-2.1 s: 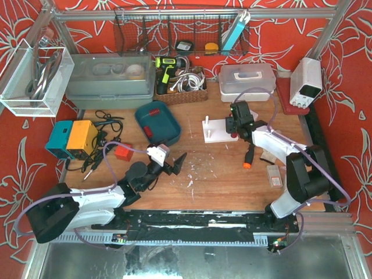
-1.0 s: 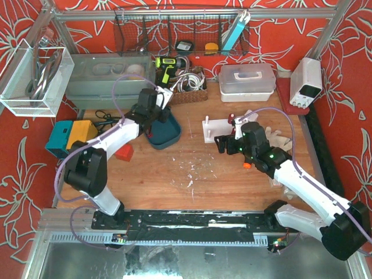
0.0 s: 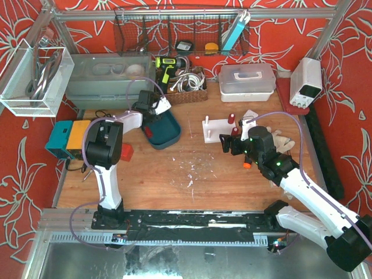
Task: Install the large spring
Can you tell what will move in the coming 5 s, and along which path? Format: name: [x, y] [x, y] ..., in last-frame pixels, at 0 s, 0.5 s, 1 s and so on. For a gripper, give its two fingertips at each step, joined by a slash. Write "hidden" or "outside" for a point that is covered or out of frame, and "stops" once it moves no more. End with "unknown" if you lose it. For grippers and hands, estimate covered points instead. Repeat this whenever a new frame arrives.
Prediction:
red coil spring: hidden hidden hidden hidden hidden hidden [182, 132] [187, 152] [188, 153] [189, 152] hidden
left gripper: [151, 111]/[157, 120] [152, 111]/[156, 119] [153, 111]/[156, 117] [153, 111]/[156, 118] [153, 112]/[156, 119] [161, 119]/[166, 124] [178, 132]/[184, 136] [183, 150]/[189, 156] [184, 151]/[190, 158] [182, 147]/[191, 157] [168, 140]/[188, 151]
right gripper: [226, 152]/[220, 135] [226, 152]/[221, 134] [226, 152]/[221, 134] [227, 151]/[222, 133] [227, 151]/[223, 133] [227, 151]/[222, 134] [218, 153]/[212, 138] [197, 155]/[189, 144] [190, 158]/[185, 150] [190, 156]/[185, 149] [206, 139]/[203, 131]

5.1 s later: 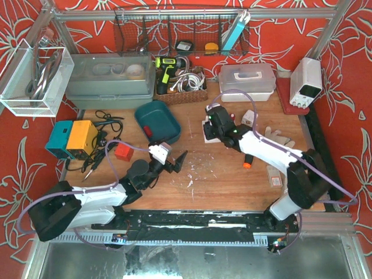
left gripper: [166, 139]/[187, 151] [159, 138]/[182, 146] [159, 138]/[182, 146] [159, 138]/[182, 146] [157, 135]/[181, 141] [149, 124]/[175, 128] [147, 124]/[164, 132] [150, 124]/[163, 131] [148, 127]/[162, 130] [147, 131]/[159, 131] [146, 133]/[154, 131]
right gripper: [208, 137]/[205, 129] [208, 122]/[205, 114] [205, 123]/[203, 116] [204, 124]/[203, 115] [208, 127]/[205, 114] [220, 150]/[214, 137] [221, 165]/[213, 150] stops

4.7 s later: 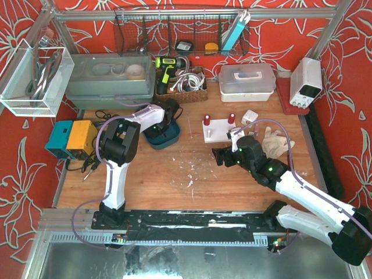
red coil spring: hidden hidden hidden hidden [174, 134] [182, 146] [189, 156] hidden hidden hidden hidden
left gripper: [146, 133]/[157, 131] [146, 133]/[153, 131] [146, 133]/[153, 131] [151, 134]/[158, 132] [164, 135]/[173, 136] [178, 145]/[186, 150] [185, 154]/[191, 161] [179, 150]/[189, 159] [168, 143]/[185, 151] [157, 139]/[179, 146] [154, 139]/[177, 145]
right gripper: [219, 165]/[212, 149] [219, 165]/[212, 149] [219, 165]/[213, 149] [220, 163]/[214, 147] [224, 156]/[217, 138] [215, 156]/[205, 143] [198, 161]/[191, 152] [198, 159]/[194, 152] [208, 153]/[204, 146] [210, 143]/[207, 135] [207, 137]/[205, 130]

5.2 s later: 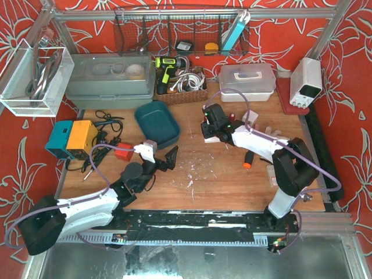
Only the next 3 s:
left gripper: [155, 139]/[178, 146] [155, 139]/[178, 146] [148, 138]/[172, 144] [132, 137]/[157, 140] [113, 135]/[138, 134] [114, 137]/[139, 136] [117, 133]/[142, 134]
right gripper: [206, 137]/[204, 130] [206, 139]/[203, 131] [216, 137]/[222, 125] [241, 134]/[272, 127] [254, 134]/[285, 133] [251, 134]/[280, 133] [252, 134]/[280, 134]

